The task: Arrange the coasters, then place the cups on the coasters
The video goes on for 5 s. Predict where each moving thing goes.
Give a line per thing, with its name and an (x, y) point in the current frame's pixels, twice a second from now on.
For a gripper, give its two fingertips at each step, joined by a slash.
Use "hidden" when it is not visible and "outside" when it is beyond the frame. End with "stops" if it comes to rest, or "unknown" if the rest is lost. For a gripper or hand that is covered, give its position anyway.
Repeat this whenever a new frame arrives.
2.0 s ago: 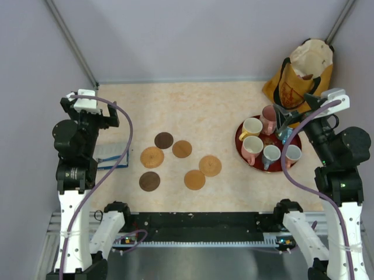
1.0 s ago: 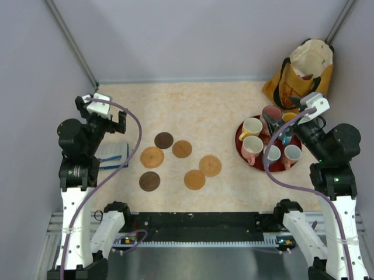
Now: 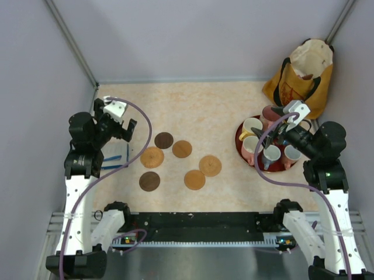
dark brown wooden coaster: (164, 140) (164, 140) (164, 140) (164, 140) (162, 136) (161, 131) (156, 124) stops
robot's left gripper: (115, 108)/(136, 121) (133, 113)/(151, 128) (149, 122)/(163, 138) (151, 125)/(163, 140) (151, 124)/(162, 138) (148, 114)/(159, 128) (135, 108)/(150, 119) (165, 120)/(177, 137) (177, 139)/(184, 156) (174, 122)/(182, 138) (179, 122)/(188, 141)

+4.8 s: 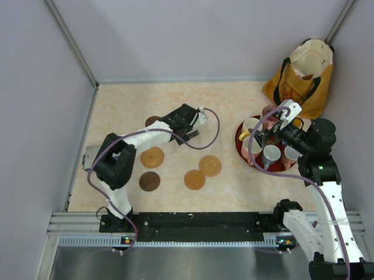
light brown wooden coaster: hidden (172, 128) (172, 128) (172, 128) hidden hidden (168, 117) stops
light brown wooden coaster: (195, 180) (195, 180) (195, 179) (195, 172) (176, 131) stops
woven rattan coaster: (152, 157) (152, 157) (152, 157) (152, 157) (152, 157) (152, 157) (152, 157) (160, 159) (173, 165) (178, 169) (178, 169)
robot's left gripper: (170, 120)/(180, 137) (186, 147)/(190, 167) (191, 159)/(193, 179) (189, 145)/(193, 164) (161, 111)/(172, 125) (149, 115)/(162, 131) (139, 139)/(148, 156) (146, 140)/(155, 156) (165, 145)/(171, 163) (166, 141)/(174, 159) (150, 153)/(157, 173)

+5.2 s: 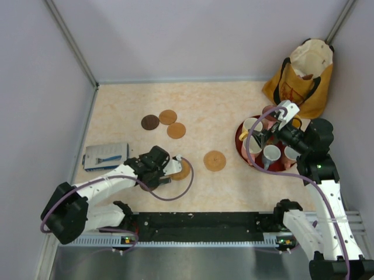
dark brown wooden coaster: (150, 122) (150, 122) hidden hidden (148, 113) stops
dark brown wooden coaster: (150, 181) (149, 152) (145, 131) (143, 128) (143, 128) hidden (143, 128) stops
light brown wooden coaster: (168, 117) (168, 117) (168, 117) (168, 117) (167, 115) (165, 108) stops
light brown wooden coaster: (176, 130) (176, 130) (176, 130) (176, 130) hidden hidden (178, 116) stops
woven rattan coaster: (214, 160) (214, 160) (214, 160) (214, 160) (214, 160) (214, 160) (214, 160) (214, 160) (211, 157) (205, 149) (202, 145)
robot's left gripper: (147, 160)/(152, 179) (141, 128)/(149, 145) (129, 108)/(140, 122) (152, 104)/(164, 119) (169, 119)/(175, 135) (160, 107)/(169, 122) (125, 99)/(146, 111) (114, 138)/(135, 146) (112, 138)/(133, 145) (106, 138)/(128, 143) (106, 139)/(128, 143)
robot's right gripper: (249, 129)/(267, 111) (248, 129)/(266, 112) (247, 128)/(265, 112) (247, 128)/(265, 112) (248, 128)/(265, 112) (247, 129)/(264, 112) (232, 135)/(245, 118) (215, 157)/(223, 138) (213, 159)/(220, 141) (206, 151)/(214, 134) (202, 146)/(212, 129)

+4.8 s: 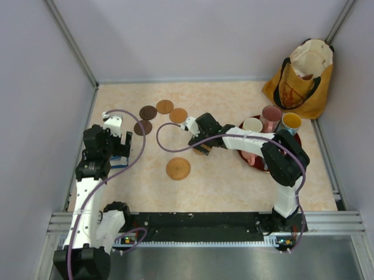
robot's right gripper: (203, 148)/(212, 131) (201, 143)/(212, 127) (200, 142)/(211, 127) (201, 136)/(213, 122) (190, 139)/(201, 122) (180, 162)/(188, 144) (180, 166)/(188, 148) (180, 163)/(188, 145) (180, 162)/(188, 144) (182, 162)/(189, 144) (183, 150)/(192, 130)

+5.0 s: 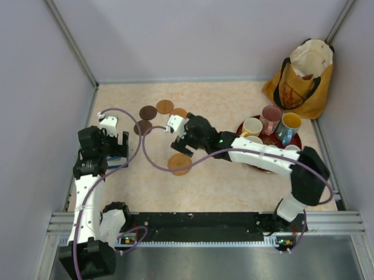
light brown wooden coaster: (178, 116) (178, 116) (178, 116) (178, 116) (178, 116) (170, 128) (165, 138) (164, 140) stops
robot's left gripper: (106, 141)/(127, 144) (116, 125)/(136, 131) (154, 104)/(170, 115) (164, 103)/(177, 115) (163, 106)/(176, 118) (155, 119)/(168, 132) (147, 132)/(161, 144) (147, 132)/(161, 144) (135, 120)/(152, 129) (111, 131)/(132, 136) (112, 134)/(133, 138)
robot's right gripper: (183, 145)/(193, 125) (217, 126)/(233, 109) (225, 138)/(240, 121) (225, 137)/(240, 121) (225, 136)/(240, 120) (225, 137)/(240, 121) (224, 137)/(240, 121) (224, 138)/(239, 121) (219, 144)/(234, 129) (208, 135)/(223, 123) (206, 138)/(219, 125)

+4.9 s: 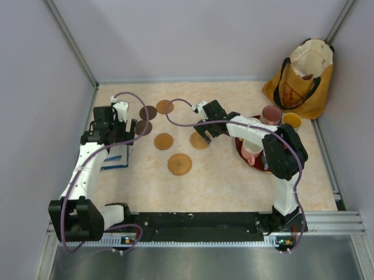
robot's left gripper: (112, 134)/(132, 138) (113, 134)/(133, 138) (113, 134)/(134, 138) (113, 134)/(133, 138) (114, 134)/(134, 138) (114, 134)/(134, 138) (119, 132)/(138, 137) (129, 113)/(147, 120) (133, 110)/(149, 118) (127, 120)/(143, 128) (135, 119)/(149, 128)
robot's right gripper: (207, 138)/(220, 125) (203, 138)/(217, 126) (201, 139)/(215, 126) (202, 138)/(215, 125) (203, 138)/(216, 125) (200, 132)/(214, 118) (218, 132)/(233, 113) (230, 154)/(242, 136) (228, 153)/(241, 135) stops

